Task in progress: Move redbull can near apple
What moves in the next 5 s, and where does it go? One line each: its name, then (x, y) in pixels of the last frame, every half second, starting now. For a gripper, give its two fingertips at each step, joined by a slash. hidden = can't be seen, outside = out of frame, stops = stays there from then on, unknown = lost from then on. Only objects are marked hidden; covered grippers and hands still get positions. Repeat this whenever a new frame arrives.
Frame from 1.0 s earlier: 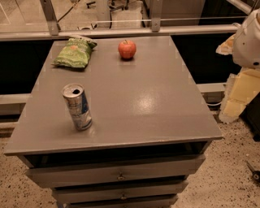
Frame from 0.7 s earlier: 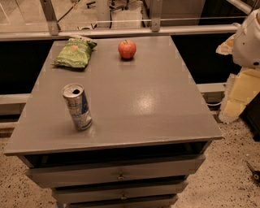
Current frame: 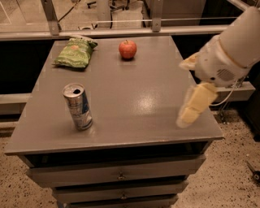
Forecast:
silver and blue Red Bull can: (78, 107) (78, 107) (78, 107) (78, 107) (78, 107) (88, 98) (99, 90) (108, 83) (116, 79) (142, 64) (159, 48)
robot gripper with yellow fingers: (182, 124)/(181, 65) (139, 130)/(140, 75) (104, 139)/(108, 82) (85, 142)/(93, 89) (68, 138)/(79, 93) (78, 122)/(87, 87) (88, 106)/(96, 80) (97, 93)/(104, 75) (105, 88)/(113, 71) (132, 72)/(138, 56) (150, 56)/(156, 42)

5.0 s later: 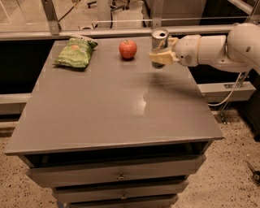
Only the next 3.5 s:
silver and blue Red Bull can: (159, 48) (154, 42) (149, 41) (147, 41) (144, 42) stops
robot gripper with yellow fingers: (150, 56)/(156, 42) (146, 49)/(151, 36) (141, 48)/(146, 36) (139, 47)/(144, 36) (135, 48)/(141, 37) (133, 50)/(142, 36) (134, 56)/(144, 35) (152, 58)/(165, 33)

